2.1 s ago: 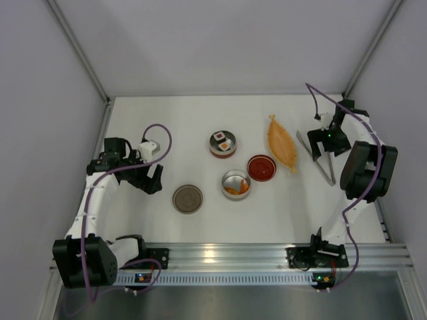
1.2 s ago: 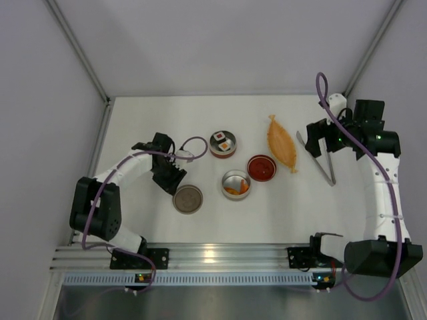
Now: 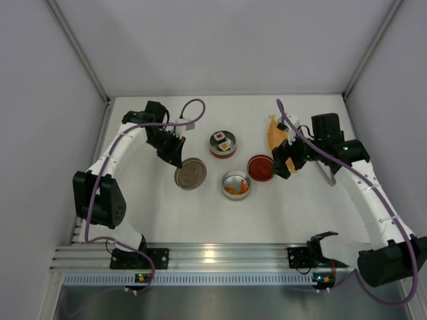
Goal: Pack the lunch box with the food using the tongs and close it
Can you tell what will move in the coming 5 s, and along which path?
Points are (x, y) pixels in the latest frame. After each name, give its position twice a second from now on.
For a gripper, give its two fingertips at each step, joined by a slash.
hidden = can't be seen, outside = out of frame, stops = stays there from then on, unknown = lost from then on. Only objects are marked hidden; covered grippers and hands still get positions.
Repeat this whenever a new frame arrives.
brown round lid: (191, 173) (193, 179) (194, 184) (196, 182) (197, 179) (198, 174) (220, 164) (239, 163) (240, 172) (238, 180) (237, 182)
robot's left gripper: (181, 167)/(181, 167) (191, 171)/(191, 171) (195, 171)/(195, 171) (196, 171)/(196, 171) (197, 168)/(197, 168) (197, 164)/(197, 164) (168, 145)/(174, 150) (154, 150)/(161, 149) (152, 154)/(159, 156) stops
robot's right gripper: (270, 170)/(284, 153) (245, 184)/(249, 165) (229, 191)/(227, 173) (213, 186)/(211, 171) (206, 181)/(204, 170) (204, 178)/(204, 177) (226, 162)/(226, 162) (250, 153)/(250, 152) (245, 158)/(245, 158) (241, 173)/(241, 172) (240, 175)/(240, 175)

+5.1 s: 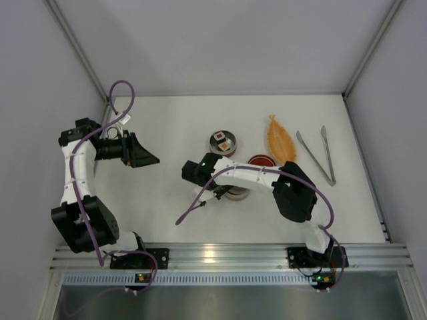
robot's left gripper: (152, 156)/(159, 160) (152, 156)/(159, 161) (153, 157)/(159, 162) (152, 156)/(159, 160) (144, 148)/(155, 149) (145, 150)/(155, 151) (146, 150)/(156, 152) stops
robot's right gripper: (239, 177)/(239, 176) (237, 178)/(236, 177) (236, 181)/(232, 174) (237, 179)/(229, 163) (254, 165)/(252, 139) (258, 170)/(253, 148) (247, 175)/(240, 160) (239, 180)/(233, 170) (238, 182)/(234, 176) (237, 180)/(236, 179) (237, 176)/(236, 175)

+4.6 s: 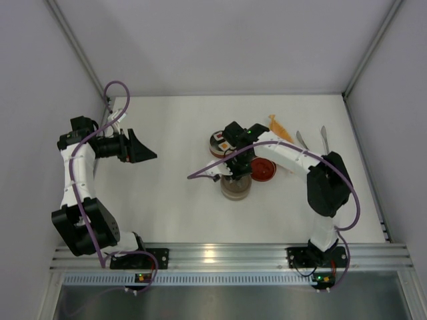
brown round lid: (236, 182) (236, 182) (236, 182) (236, 182) (237, 184) (237, 186) (236, 196) (229, 200) (225, 209) (225, 218) (225, 219)
beige round metal container: (236, 185) (236, 185) (236, 185) (236, 185) (237, 186) (237, 187) (236, 197) (229, 202) (225, 211) (225, 220) (225, 222)
robot's right gripper: (237, 179)/(236, 179) (237, 177)/(237, 176) (237, 178)/(237, 178) (236, 178)/(235, 178) (236, 179)/(235, 179) (237, 182)/(237, 181) (236, 191)/(236, 190) (228, 196)/(229, 196) (223, 206)/(223, 205) (223, 217)/(224, 216) (225, 224)/(226, 214)

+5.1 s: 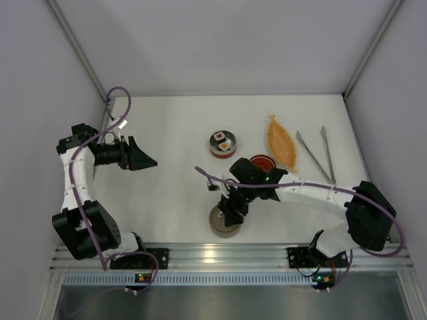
red round lid: (262, 168) hidden (262, 168) (262, 168) (262, 168) (262, 168) (262, 168) (262, 168) (255, 166) (243, 162) (232, 156)
robot's left gripper: (148, 160)/(157, 162) (149, 161)/(157, 165) (202, 202)/(202, 203) (223, 216)/(223, 217) (230, 213)/(230, 215) (234, 186)/(237, 197) (192, 146)/(197, 153) (182, 149)/(189, 157) (178, 147)/(187, 156) (173, 134)/(185, 148) (199, 137)/(205, 157)
robot's right gripper: (225, 225)/(227, 213) (226, 206)/(228, 195) (264, 170)/(270, 164) (281, 175)/(287, 169) (287, 176)/(293, 168) (282, 180)/(287, 170) (267, 185)/(267, 174) (264, 184)/(263, 174) (260, 184)/(260, 180) (237, 155)/(238, 151) (234, 163)/(233, 158)

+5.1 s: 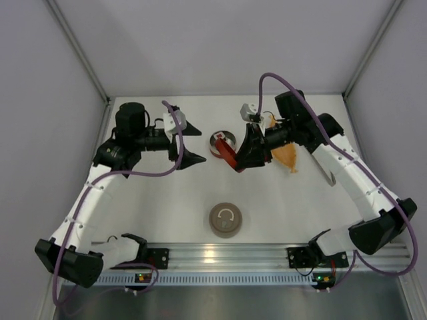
red round lid: (229, 155) (231, 168) (230, 179) (226, 187) (223, 191) (231, 173) (239, 154) (246, 135) (245, 125) (241, 126) (239, 128)
robot's left gripper: (201, 133)/(206, 158) (217, 147)/(211, 176) (224, 159)/(217, 181) (226, 172)/(223, 179) (222, 177)/(221, 183) (223, 161)/(224, 167) (224, 161)/(226, 167) (190, 112)/(200, 123) (221, 128)/(228, 134) (227, 129)/(236, 135) (229, 127)/(239, 134)
robot's right gripper: (234, 166)/(233, 163) (238, 182)/(237, 178) (238, 188)/(236, 184) (238, 189)/(237, 186) (240, 191)/(235, 173) (234, 187)/(234, 177) (231, 181)/(231, 178) (250, 133)/(251, 133) (243, 125)/(244, 125) (239, 129)/(240, 129) (236, 132)/(237, 132)

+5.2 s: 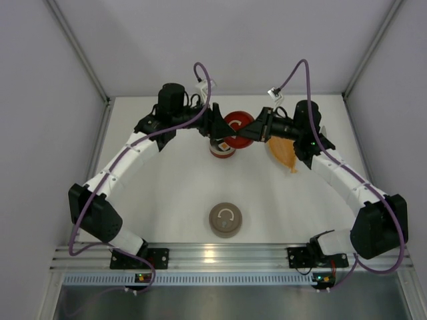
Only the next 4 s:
red round lid: (238, 129) (239, 134) (239, 130) (239, 123) (240, 119) (241, 119) (243, 118) (241, 122) (239, 128)
robot's left gripper: (229, 128)/(237, 133) (240, 137)/(242, 141) (236, 129)/(242, 137) (223, 113)/(232, 122) (227, 116)/(236, 127) (240, 121)/(245, 129) (224, 109)/(233, 119) (215, 116)/(220, 126) (230, 127)/(232, 132)
robot's right gripper: (235, 132)/(236, 132) (234, 132)/(235, 132) (234, 131)/(235, 131) (234, 122)/(235, 122) (235, 116)/(235, 115) (236, 115)/(236, 114) (236, 114)/(237, 113) (238, 118)/(238, 117) (233, 126)/(232, 125)

